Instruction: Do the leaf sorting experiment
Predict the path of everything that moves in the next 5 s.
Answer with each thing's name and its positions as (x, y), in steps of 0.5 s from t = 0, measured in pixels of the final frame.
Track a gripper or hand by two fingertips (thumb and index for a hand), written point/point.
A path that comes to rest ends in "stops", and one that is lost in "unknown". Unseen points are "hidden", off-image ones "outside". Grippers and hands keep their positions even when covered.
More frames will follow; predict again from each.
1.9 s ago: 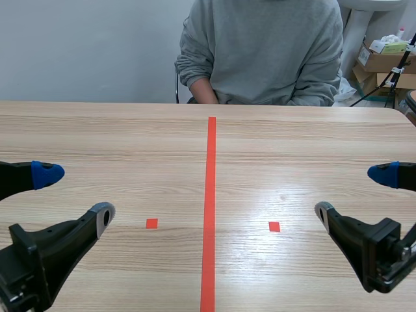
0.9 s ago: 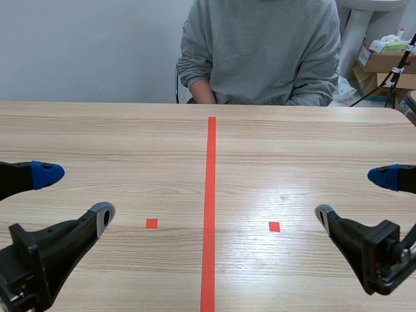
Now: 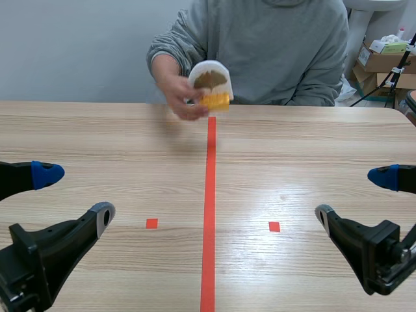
brown ginkgo leaf card on yellow brick: (211, 85) (212, 174) stops
person's hand: (203, 94)/(208, 111) (193, 170)/(197, 203) outside outside outside outside outside outside outside outside outside
robot's right gripper: (320, 203)/(369, 173) (320, 203)/(369, 173) (320, 203)/(369, 173) (320, 203)/(369, 173) (320, 203)/(369, 173) (321, 207)/(369, 177) (326, 205)/(372, 170) (291, 166)/(322, 135) (224, 162)/(248, 135) (192, 184)/(216, 157) (200, 170)/(209, 160)

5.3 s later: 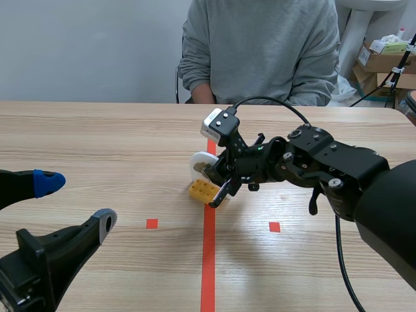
brown ginkgo leaf card on yellow brick: (209, 178) (255, 163) (300, 149) (335, 141) (330, 155) stops
robot's left gripper: (71, 187)/(115, 216) (71, 187)/(115, 216) (71, 187)/(115, 216) (71, 187)/(114, 216) (71, 187)/(114, 216) (71, 187)/(114, 216) (71, 187)/(114, 216) (71, 187)/(114, 216) (56, 177)/(100, 206) stops
robot's right gripper: (203, 166)/(206, 164) (213, 161)/(215, 159) (328, 120)/(331, 120) (332, 130)/(335, 130) (331, 142)/(335, 142) (315, 144)/(353, 141) (304, 157)/(349, 146) (301, 203)/(351, 171) (327, 227)/(374, 180) (324, 222)/(371, 177) (323, 221)/(370, 177)

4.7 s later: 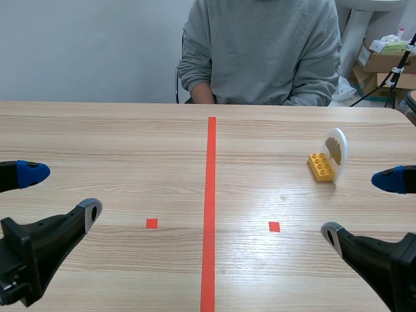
robot's left gripper: (56, 178)/(100, 206) (56, 178)/(100, 207) (56, 178)/(100, 207) (56, 178)/(100, 207) (56, 178)/(100, 207) (56, 178)/(100, 207) (56, 178)/(100, 207) (57, 182)/(100, 210) (90, 162)/(125, 194) (141, 158)/(165, 183) (202, 161)/(228, 186)

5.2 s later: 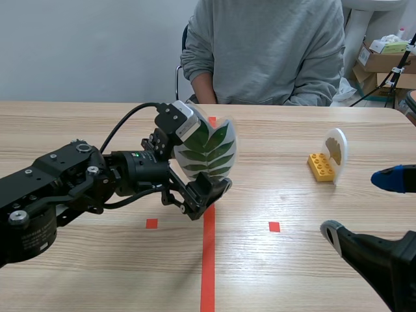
green compound leaf card on yellow brick: (205, 151) (212, 154) (209, 157) (102, 114) (65, 111) (45, 118) (25, 124) stops
robot's left gripper: (203, 160)/(229, 185) (214, 168)/(217, 171) (216, 167)/(216, 167) (114, 118)/(114, 118) (46, 114)/(46, 114) (33, 128)/(33, 128) (14, 129)/(52, 132) outside/(35, 155) (48, 175)/(87, 216) (63, 184)/(111, 224) (62, 191)/(109, 230)

